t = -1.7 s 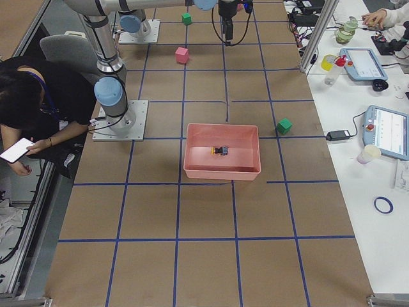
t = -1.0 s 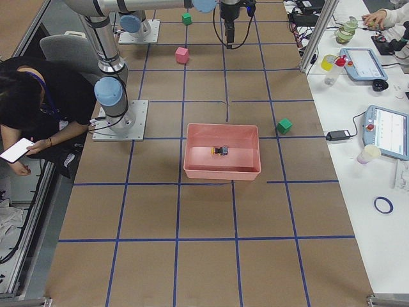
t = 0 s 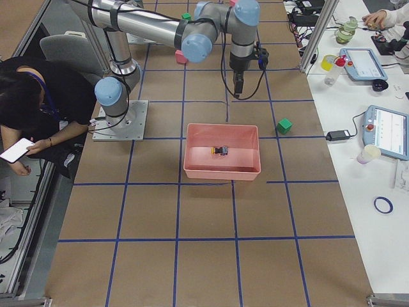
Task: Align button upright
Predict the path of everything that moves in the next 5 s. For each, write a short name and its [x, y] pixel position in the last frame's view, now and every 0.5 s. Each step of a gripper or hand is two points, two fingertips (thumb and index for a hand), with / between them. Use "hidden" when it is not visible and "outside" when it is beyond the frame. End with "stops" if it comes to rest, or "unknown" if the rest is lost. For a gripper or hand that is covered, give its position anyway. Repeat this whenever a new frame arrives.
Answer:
black push button with yellow cap: [220, 151] [220, 151] [220, 151] [220, 151] [220, 151] [220, 151] [220, 151] [220, 151] [220, 153] [222, 153] [229, 145]
robot's right gripper: [236, 77]/[237, 92] [233, 122]/[234, 138] [228, 134]/[230, 150] [227, 137]/[229, 153] [227, 138]/[229, 154] [227, 141]/[229, 157] [225, 143]/[227, 158] [225, 144]/[227, 159] [223, 151]/[224, 158] [225, 151]/[226, 158] [233, 144]/[234, 151]

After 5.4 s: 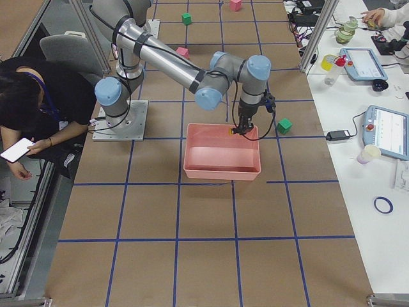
black push button with yellow cap: [238, 130] [242, 89] [236, 75] [230, 63] [224, 61] [221, 63] stops
seated person's left hand: [28, 171]/[32, 176] [29, 171]/[33, 176] [30, 171]/[33, 176] [30, 171]/[33, 176] [30, 171]/[33, 176] [29, 172]/[30, 177] [26, 174]/[25, 178] [24, 176]/[21, 179] [21, 173]/[17, 178] [18, 170]/[13, 176] [12, 168]/[9, 174]
seated person's right hand: [27, 148]/[26, 155] [26, 144]/[26, 154] [25, 144]/[25, 154] [25, 144]/[25, 154] [27, 147]/[25, 154] [28, 148]/[25, 154] [28, 148]/[26, 155] [28, 149]/[26, 155] [26, 148]/[25, 157] [25, 146]/[23, 159] [17, 153]/[16, 164]
robot's right gripper: [243, 120]/[245, 127] [246, 83]/[248, 88] [239, 61]/[240, 66] [230, 58]/[231, 63] [226, 61]/[226, 66] [222, 64]/[222, 68] [222, 64]/[222, 69] [224, 56]/[224, 65] [231, 49]/[233, 61] [229, 34]/[232, 47] [225, 29]/[227, 41]

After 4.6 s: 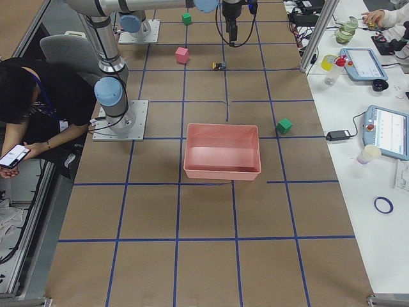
seated person's left hand: [17, 170]/[13, 176] [12, 167]/[8, 174] [6, 164]/[4, 172] [4, 162]/[2, 171] [4, 161]/[2, 169] [5, 160]/[2, 168] [6, 160]/[2, 167] [8, 161]/[2, 167] [9, 163]/[2, 167] stops
seated person's right hand: [24, 146]/[23, 159] [16, 154]/[16, 164] [8, 162]/[8, 169] [4, 167]/[5, 172] [4, 168]/[6, 173] [6, 170]/[8, 175] [8, 171]/[11, 177] [9, 172]/[12, 177] stops
robot's left gripper: outside outside outside outside outside [217, 8]/[217, 17] [215, 26]/[218, 35] [216, 38]/[219, 46] [216, 49]/[219, 57] [218, 55]/[221, 63] [219, 58]/[221, 66]

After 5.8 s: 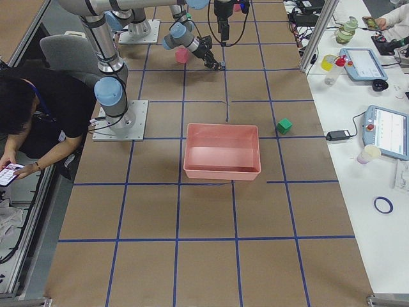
black push button with yellow cap: [219, 66] [224, 59] [222, 53] [217, 48] [211, 42] [210, 44] [211, 50] [214, 55] [219, 60] [222, 63] [225, 65]
robot's left gripper: [217, 65]/[218, 70] [221, 60]/[221, 65] [223, 50]/[224, 54] [217, 37]/[217, 41] [209, 38]/[210, 42] [208, 44]/[211, 47] [209, 52]/[214, 55] [214, 55]/[219, 57] [217, 59]/[222, 62] [220, 62]/[225, 64] [221, 63]/[227, 65]

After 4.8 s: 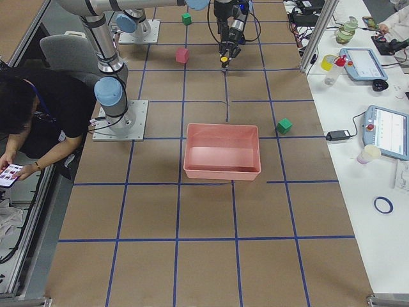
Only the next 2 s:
seated person's left hand: [11, 163]/[2, 170] [11, 163]/[2, 170] [20, 167]/[14, 174] [31, 170]/[28, 178] [37, 173]/[36, 181]
seated person's right hand: [13, 175]/[17, 180] [14, 175]/[17, 180] [11, 171]/[15, 177] [8, 166]/[12, 174] [6, 164]/[10, 173]
robot's left gripper: [221, 63]/[227, 65] [221, 57]/[233, 61] [220, 33]/[231, 38] [216, 3]/[221, 11] outside

